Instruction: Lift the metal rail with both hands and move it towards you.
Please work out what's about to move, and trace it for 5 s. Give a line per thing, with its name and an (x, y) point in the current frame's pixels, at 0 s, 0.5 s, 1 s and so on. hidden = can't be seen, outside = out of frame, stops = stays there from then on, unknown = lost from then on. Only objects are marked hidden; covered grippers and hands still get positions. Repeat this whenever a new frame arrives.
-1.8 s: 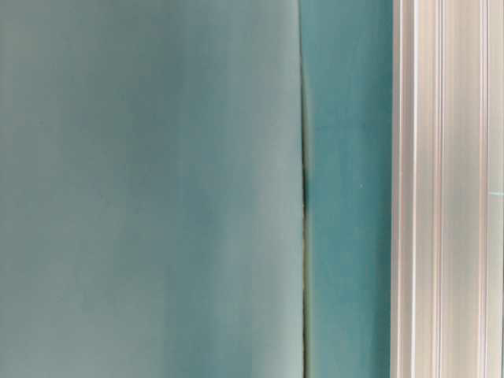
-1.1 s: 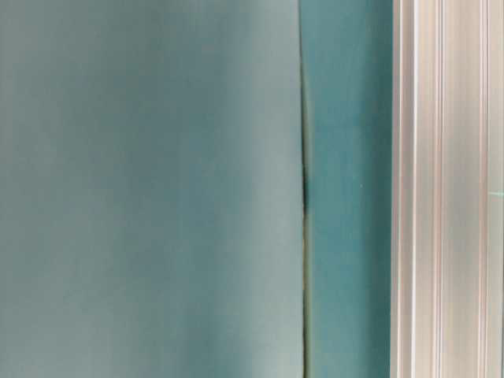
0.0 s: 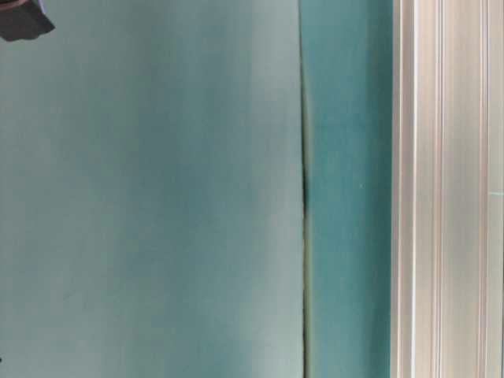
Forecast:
silver aluminium rail: (447, 191) (447, 191) (447, 191) (447, 191) (447, 191) (447, 191) (446, 192) (441, 192) (405, 193) (217, 191) (61, 189)

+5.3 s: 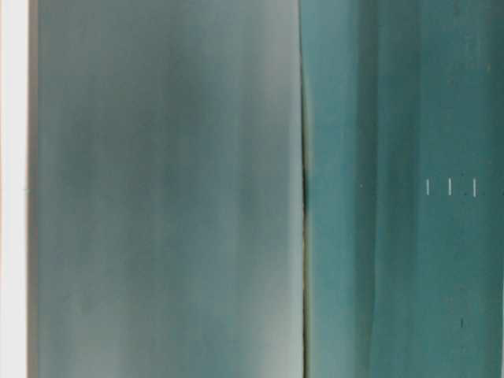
silver aluminium rail: (0, 188) hidden hidden (65, 176) (202, 181) (338, 187) (433, 192) (446, 193) stops

